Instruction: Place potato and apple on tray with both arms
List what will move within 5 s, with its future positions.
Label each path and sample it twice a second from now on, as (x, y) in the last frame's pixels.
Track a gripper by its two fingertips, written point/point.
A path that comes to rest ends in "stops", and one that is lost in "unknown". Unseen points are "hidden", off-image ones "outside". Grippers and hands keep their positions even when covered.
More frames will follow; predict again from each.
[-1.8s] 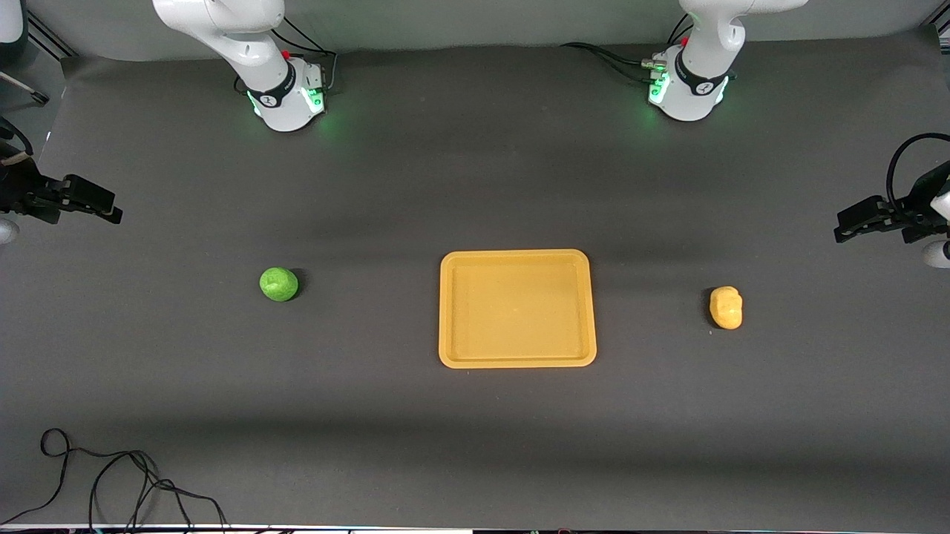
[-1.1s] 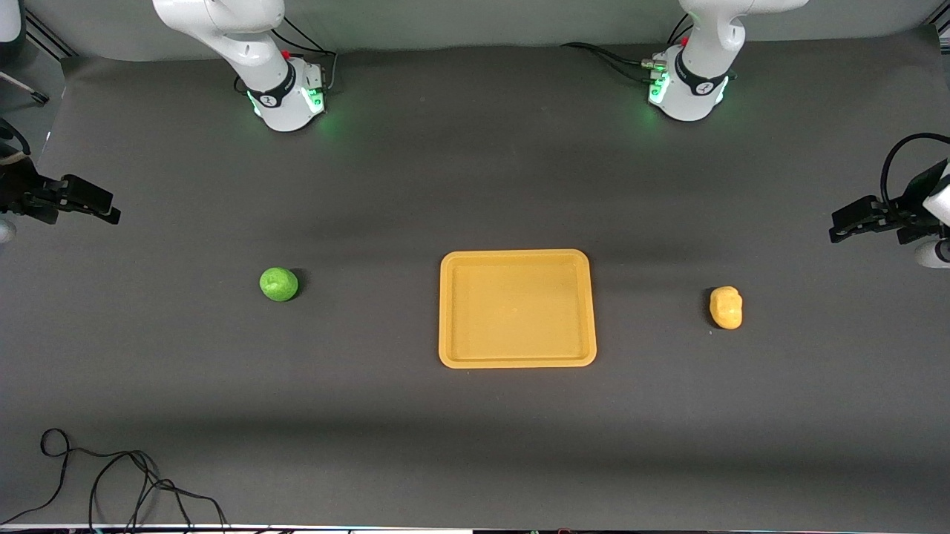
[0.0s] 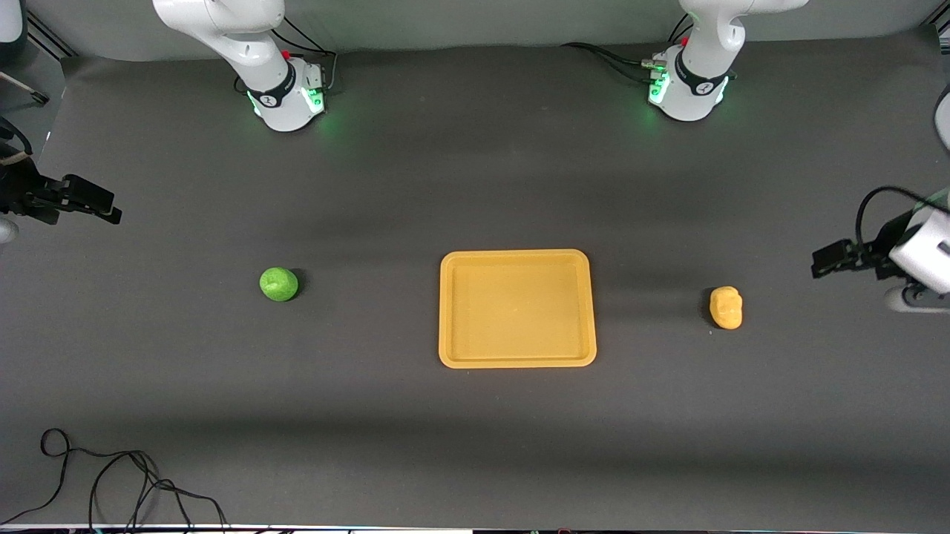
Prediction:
yellow potato: (726, 307) (726, 307) (726, 307) (726, 307) (723, 307) (712, 312) (609, 307) (572, 304) stops
robot's left gripper: (816, 274)/(875, 275) (786, 310)/(840, 312) (732, 328)/(776, 331) (713, 306)/(751, 309) (714, 305)/(736, 307) (704, 311)/(727, 312) (588, 300)/(612, 301) (559, 303)/(581, 304) (546, 306)/(584, 308) (649, 300)/(697, 297) (738, 288)/(794, 284)
robot's right gripper: (59, 219)/(117, 218) (59, 218)/(116, 218) (60, 218)/(117, 218) (61, 219)/(118, 218) (64, 219)/(121, 219) (66, 219)/(123, 218) (69, 220)/(126, 219) (82, 222)/(139, 219) (123, 230)/(181, 225) (160, 239)/(218, 231) (167, 265)/(219, 258)

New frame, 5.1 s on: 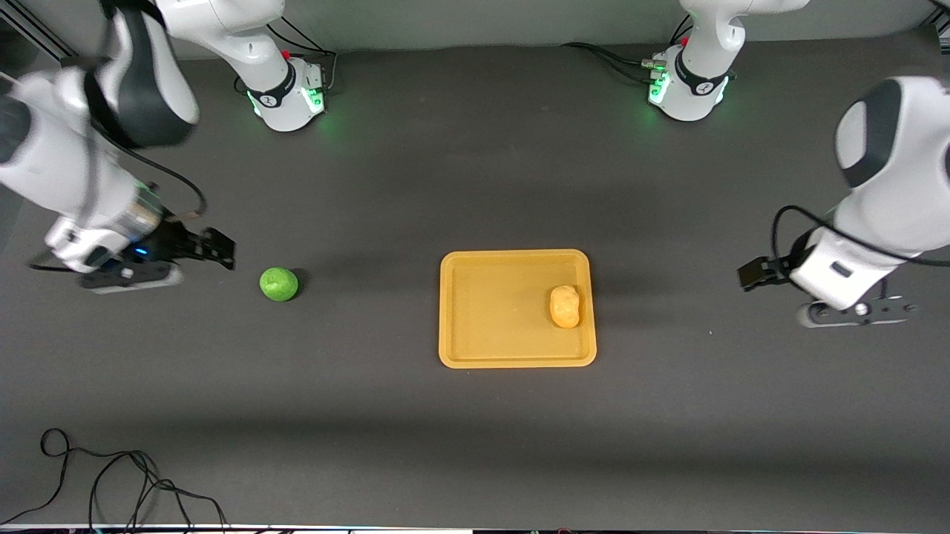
green apple: (279, 283) (279, 283) (279, 283) (276, 285) (241, 300) (275, 318) (430, 324) (491, 319) (503, 319) stops
robot's left gripper: (748, 286)/(805, 281) (765, 284)/(822, 279) (791, 275)/(849, 273) (800, 260)/(858, 259) (807, 258)/(865, 257) (813, 258)/(871, 256) (821, 258)/(880, 255) (815, 259)/(874, 255) (813, 255)/(872, 253) stops
robot's right gripper: (181, 272)/(230, 266) (233, 287)/(274, 281) (251, 295)/(289, 289) (261, 292)/(291, 287) (227, 305)/(262, 300) (239, 329)/(281, 324) (412, 325)/(450, 329) (476, 325)/(510, 327) (490, 321)/(521, 322) (486, 325)/(520, 326) (471, 310)/(514, 314)

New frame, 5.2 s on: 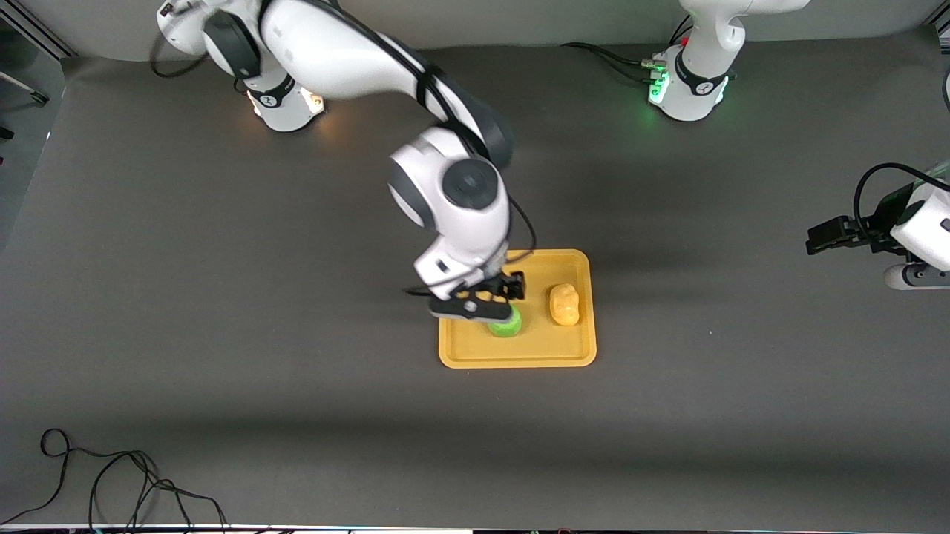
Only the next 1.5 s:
robot's right gripper: (455, 297)/(503, 302) (308, 280)/(366, 284) (130, 252)/(189, 249) (66, 242)/(123, 240)

